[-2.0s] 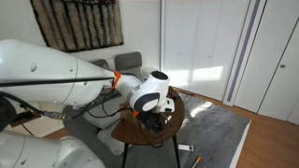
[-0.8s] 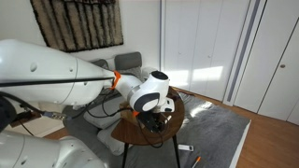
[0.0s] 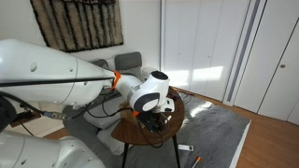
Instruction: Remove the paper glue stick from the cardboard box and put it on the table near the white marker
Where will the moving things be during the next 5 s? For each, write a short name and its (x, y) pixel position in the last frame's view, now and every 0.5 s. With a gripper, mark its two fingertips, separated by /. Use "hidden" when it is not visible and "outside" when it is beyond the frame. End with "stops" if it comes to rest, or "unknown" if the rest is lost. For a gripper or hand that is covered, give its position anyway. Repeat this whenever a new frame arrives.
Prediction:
glue stick with orange cap: hidden hidden hidden (143, 100) (143, 100) (143, 100) (143, 100) (143, 100) (143, 100) (143, 99) (144, 84)
gripper: (157, 132)/(147, 121) (157, 132)/(147, 121) (156, 131)/(145, 120) (153, 104)/(142, 96) (147, 96)/(139, 87) (146, 94)/(140, 85) (144, 98)/(140, 89) (142, 102)/(140, 95) (142, 102)/(141, 97) (142, 102)/(142, 99) (140, 84)/(139, 81)

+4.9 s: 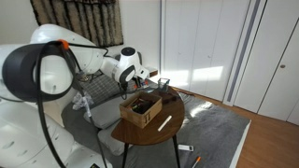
glue stick with orange cap: (141, 85) (159, 79) (173, 95) (171, 98) (171, 98) (171, 98) (173, 104) (173, 105) (173, 102) (175, 104) (175, 108)
gripper: (139, 87)/(138, 84) (159, 82)/(157, 79) (172, 98)/(170, 95) (170, 101)/(168, 98) (170, 101)/(168, 98) (170, 101)/(168, 98) (172, 106)/(169, 104) (172, 109)/(169, 107) (172, 102)/(169, 100) (175, 106)/(172, 104) (176, 110)/(172, 109)

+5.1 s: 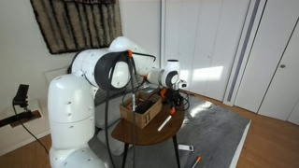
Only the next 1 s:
gripper: (176, 110)/(172, 109) (178, 111)/(170, 108) (178, 103)/(167, 98)

